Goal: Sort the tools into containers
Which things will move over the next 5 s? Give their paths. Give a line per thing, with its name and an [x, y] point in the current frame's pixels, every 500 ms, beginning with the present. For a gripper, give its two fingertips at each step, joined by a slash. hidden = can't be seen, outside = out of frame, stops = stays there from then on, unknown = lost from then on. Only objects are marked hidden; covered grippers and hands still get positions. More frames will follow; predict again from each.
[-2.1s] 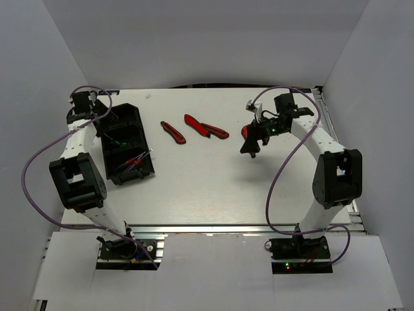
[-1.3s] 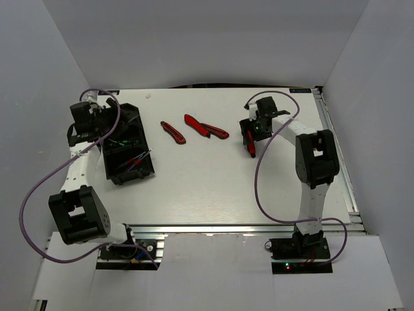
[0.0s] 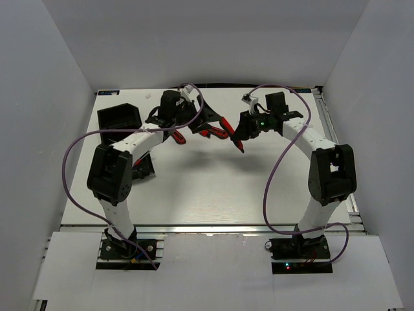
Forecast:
red utility knife: [232, 135] [230, 134] [229, 135] [191, 128] [130, 111] [115, 109] [115, 117] [117, 121] stops
robot's left gripper: [212, 126]/[222, 118] [223, 128]/[229, 123] [225, 129]/[228, 126] [186, 124]/[189, 120] [122, 107]/[125, 102] [107, 105]/[110, 101] [107, 114]/[109, 110] [102, 121]/[111, 104] [101, 131]/[110, 114] [124, 133]/[131, 118] [146, 141]/[152, 127]
robot's right gripper: [231, 138]/[235, 136] [228, 137]/[231, 135] [224, 139]/[231, 135] [227, 140]/[234, 130] [230, 140]/[236, 130] [230, 142]/[236, 132] [229, 139]/[234, 128] [224, 138]/[229, 125] [218, 136]/[225, 126] [219, 139]/[224, 132] [221, 139]/[226, 134]

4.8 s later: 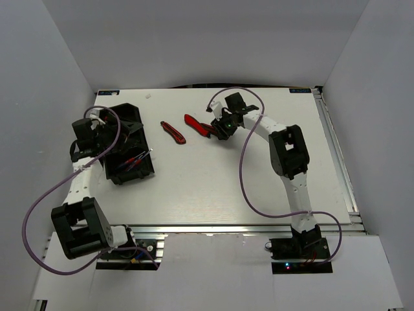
red and black utility knife: [215, 131] [226, 135] [239, 138] [224, 128] [214, 127] [200, 127] [140, 119] [115, 114] [115, 116] [118, 118] [119, 119]
robot's left gripper: [136, 139]/[142, 124] [158, 141]/[165, 127] [176, 141]/[183, 128] [203, 136]/[212, 125] [208, 127]/[214, 119] [208, 124]/[210, 122] [130, 113]/[133, 110] [107, 111]/[108, 108] [107, 112]/[109, 109] [105, 117]/[110, 104] [98, 122]/[107, 105]
robot's right gripper: [220, 139]/[224, 133] [232, 143]/[237, 138] [248, 148]/[253, 142] [231, 139]/[237, 134] [217, 135]/[222, 131] [212, 138]/[220, 129] [221, 145]/[227, 134] [221, 146]/[226, 135] [222, 148]/[227, 137] [218, 139]/[225, 128] [207, 137]/[218, 128]

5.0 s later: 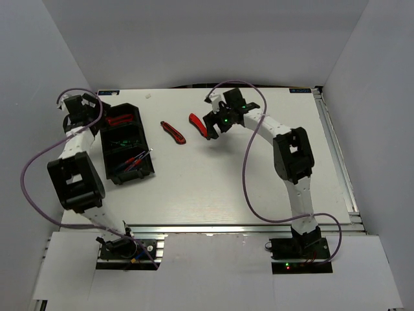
red utility knife: [200, 126] [200, 126] [199, 124] [200, 123] [208, 129] [204, 132] [200, 132] [191, 130] [138, 116] [119, 114] [115, 114]
robot's left gripper: [100, 122]/[108, 106] [98, 126]/[108, 110] [120, 132]/[127, 117] [161, 138]/[170, 124] [184, 140]/[194, 127] [191, 134]/[199, 124] [193, 133]/[198, 126] [191, 128]/[193, 125] [129, 115]/[130, 112] [104, 114]/[105, 110] [104, 115]/[105, 104]
robot's right gripper: [208, 137]/[218, 127] [204, 135]/[216, 126] [201, 134]/[211, 126] [203, 131]/[208, 128] [213, 137]/[218, 135] [206, 138]/[210, 137] [203, 139]/[207, 138] [197, 140]/[207, 135] [207, 134]/[215, 126] [209, 139]/[216, 130] [210, 140]/[217, 131]

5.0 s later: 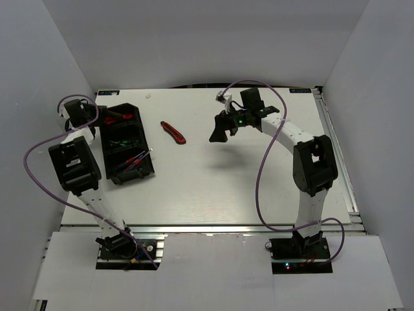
red and black utility knife: [173, 132] [173, 132] [173, 132] [176, 132] [184, 131] [191, 131] [191, 134] [190, 134] [161, 124] [121, 117] [111, 114]
robot's left gripper: [104, 114]/[105, 106] [108, 120]/[110, 106] [100, 128]/[106, 112] [109, 148]/[116, 131] [112, 154]/[118, 137] [156, 150]/[162, 137] [182, 137]/[189, 124] [187, 130]/[189, 128] [169, 125]/[171, 122] [106, 121]/[106, 118] [99, 111]/[100, 108]
robot's right gripper: [210, 140]/[217, 130] [203, 135]/[211, 124] [186, 144]/[197, 135] [176, 144]/[189, 135] [178, 140]/[184, 135] [192, 146]/[198, 142] [195, 141]/[200, 139] [193, 141]/[199, 139] [192, 143]/[202, 137] [206, 145]/[210, 134] [208, 152]/[212, 142]

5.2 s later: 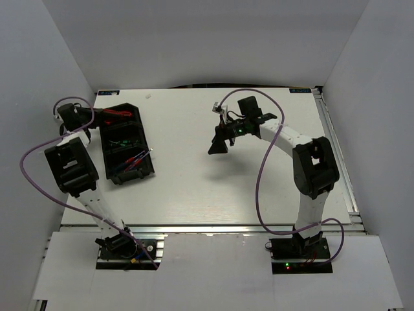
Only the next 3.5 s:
robot's left gripper: [102, 112]/[102, 109] [109, 110]/[110, 107] [109, 113]/[111, 108] [106, 116]/[109, 107] [96, 125]/[103, 112] [112, 127]/[122, 112] [158, 122]/[169, 114] [177, 124]/[188, 121]
robot's right gripper: [208, 152]/[212, 142] [208, 152]/[212, 142] [208, 151]/[212, 141] [209, 153]/[213, 144] [210, 153]/[213, 144] [222, 139]/[228, 126] [243, 118]/[256, 106] [256, 121]/[274, 111]

